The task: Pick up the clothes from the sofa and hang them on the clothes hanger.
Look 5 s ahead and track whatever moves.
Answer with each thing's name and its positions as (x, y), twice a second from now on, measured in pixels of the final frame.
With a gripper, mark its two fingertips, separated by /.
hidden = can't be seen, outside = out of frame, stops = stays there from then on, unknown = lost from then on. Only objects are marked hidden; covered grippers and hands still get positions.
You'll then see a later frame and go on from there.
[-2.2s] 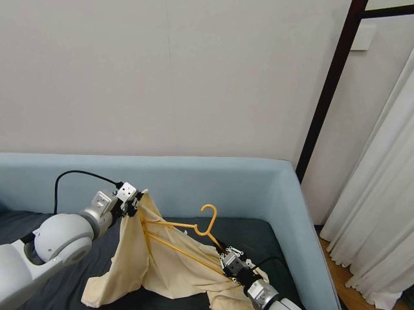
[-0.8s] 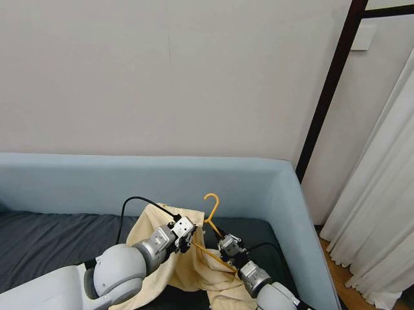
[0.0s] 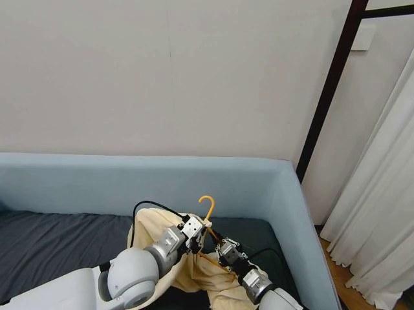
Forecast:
pale yellow shirt: (183, 267) (184, 265) (184, 267) (183, 270) (183, 272) (184, 273) (183, 273) (182, 274) (182, 275) (180, 274) (179, 274)
orange plastic hanger: (194, 236) (202, 233) (200, 233) (198, 233) (196, 233) (195, 235) (193, 235) (192, 236) (188, 238) (181, 236) (166, 236)
robot's left gripper: (204, 225)/(205, 225) (199, 235)/(206, 243) (179, 211)/(197, 229) (166, 200)/(181, 221) (162, 212)/(171, 233) (172, 210)/(180, 230) (176, 223)/(180, 234) (181, 238)/(181, 239) (177, 241)/(177, 241) (169, 236)/(170, 236) (155, 240)/(155, 240)
robot's right gripper: (213, 233)/(212, 233) (221, 230)/(220, 231) (228, 228)/(227, 229) (221, 228)/(221, 228) (214, 228)/(213, 229) (214, 230)/(214, 231) (211, 228)/(211, 229) (209, 230)/(209, 231) (210, 228)/(207, 234) (239, 232)/(223, 247) (265, 260)/(242, 267)

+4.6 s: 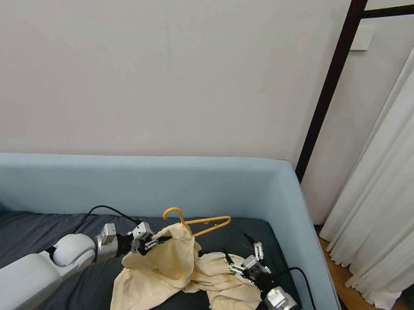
pale yellow shirt: (180, 274) (178, 274) (179, 276) (180, 278) (179, 278) (180, 278) (180, 278) (181, 278) (183, 278) (190, 274) (198, 270)
orange plastic hanger: (180, 235) (163, 237) (159, 242) (159, 247) (162, 248) (163, 249) (162, 249) (163, 249) (164, 250) (167, 252) (171, 256)
robot's left gripper: (168, 237)/(169, 237) (151, 240)/(152, 240) (143, 248)/(143, 249) (150, 251)/(150, 251) (152, 252)/(152, 252) (152, 252)/(152, 253) (152, 253)/(153, 253) (153, 254)/(153, 254) (153, 254)/(153, 255) (155, 255)/(155, 255) (157, 258)/(157, 258)
robot's right gripper: (249, 239)/(230, 252) (266, 258)/(243, 265) (261, 251)/(240, 254) (249, 250)/(233, 261) (243, 250)/(227, 262) (242, 245)/(228, 258) (241, 254)/(230, 265) (236, 259)/(232, 263) (235, 258)/(235, 259) (245, 230)/(245, 230) (251, 212)/(251, 212)

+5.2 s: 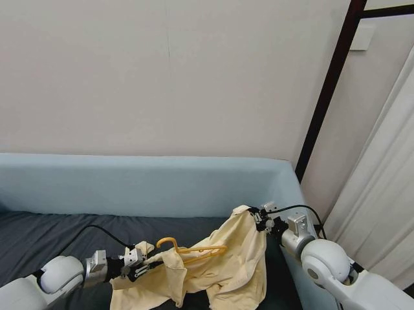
pale yellow shirt: (201, 268) (200, 268) (201, 266) (203, 264) (202, 267) (204, 268) (197, 262) (193, 259) (187, 256) (185, 251) (186, 252)
orange plastic hanger: (173, 257) (184, 253) (196, 247) (209, 240) (209, 245) (221, 244) (217, 227) (207, 224) (198, 223) (192, 214) (196, 217)
robot's left gripper: (162, 261)/(162, 261) (173, 260)/(173, 260) (191, 250)/(191, 250) (197, 244)/(197, 244) (196, 249)/(196, 250) (207, 247)/(207, 248) (207, 230)/(207, 230) (194, 234)/(194, 234) (185, 227)/(185, 227) (182, 215)/(182, 216) (178, 210)/(178, 211)
robot's right gripper: (249, 207)/(248, 207) (243, 207)/(243, 207) (231, 210)/(231, 210) (239, 199)/(238, 199) (229, 205)/(229, 205) (228, 208)/(228, 208) (223, 217)/(223, 217) (228, 222)/(228, 222) (221, 229)/(221, 229) (220, 224)/(209, 232) (251, 208)/(230, 226)

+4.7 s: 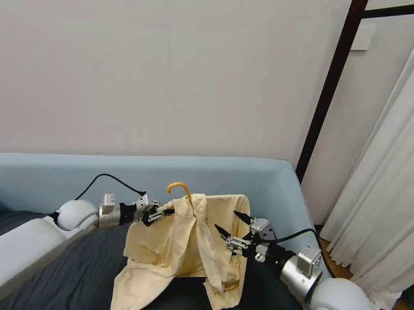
pale yellow shirt: (184, 249) (188, 254) (191, 263) (189, 266) (190, 267) (193, 259) (199, 247) (204, 239) stops
orange plastic hanger: (190, 211) (199, 222) (204, 237) (206, 242) (207, 242) (211, 231) (215, 213) (216, 198) (214, 195) (212, 196) (211, 198)
robot's left gripper: (178, 210)/(178, 211) (184, 215)/(184, 215) (191, 230)/(191, 230) (194, 233)/(194, 233) (194, 231)/(193, 232) (187, 207)/(188, 217) (165, 177)/(176, 200) (144, 164)/(163, 179) (153, 183)/(167, 199) (157, 187)/(170, 203) (164, 191)/(170, 199)
robot's right gripper: (231, 216)/(214, 228) (255, 211)/(236, 232) (250, 225)/(235, 249) (238, 237)/(232, 249) (234, 247)/(232, 250) (237, 234)/(236, 236) (242, 215)/(241, 217) (239, 205)/(238, 207) (240, 201)/(239, 202) (237, 203)/(235, 204) (235, 205)/(233, 207)

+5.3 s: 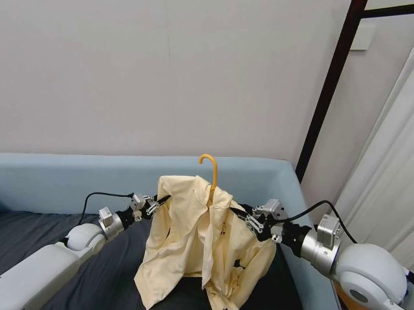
pale yellow shirt: (204, 240) (202, 237) (200, 236) (200, 235) (204, 235) (217, 236) (255, 234) (293, 233) (328, 229) (349, 210) (370, 192)
orange plastic hanger: (210, 200) (211, 199) (212, 198) (212, 197) (217, 193) (231, 187) (273, 178) (316, 169) (349, 161) hidden hidden
robot's left gripper: (166, 194)/(168, 196) (157, 187)/(157, 187) (147, 182)/(148, 182) (149, 185)/(149, 185) (137, 178)/(146, 186) (130, 184)/(149, 198) (106, 212)/(132, 212) (96, 252)/(128, 249) (106, 261)/(138, 260) stops
robot's right gripper: (235, 206)/(234, 207) (236, 205)/(234, 207) (235, 205)/(233, 207) (235, 205)/(233, 206) (238, 200)/(237, 202) (247, 193)/(245, 194) (280, 174)/(277, 175) (322, 185)/(319, 186) (381, 166)/(377, 166) outside outside

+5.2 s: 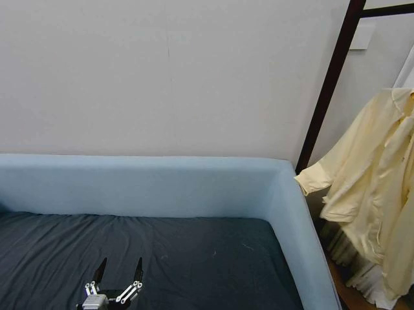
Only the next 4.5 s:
pale yellow shirt: (378, 184) (363, 156) (354, 135) (354, 127) (350, 127) (339, 133) (338, 135) (337, 135) (332, 131) (331, 127)
orange plastic hanger: hidden hidden (383, 53) (386, 42) (380, 42) (375, 42) (375, 44) (372, 48) (367, 54) (365, 54)
robot's right gripper: outside (403, 86)/(399, 87) (399, 57)/(396, 58) (401, 41)/(398, 42) (394, 41)/(390, 41) (381, 44)/(377, 44) (379, 51)/(374, 52) (387, 44)/(360, 50) (370, 85)/(334, 91) (368, 191)/(334, 194)

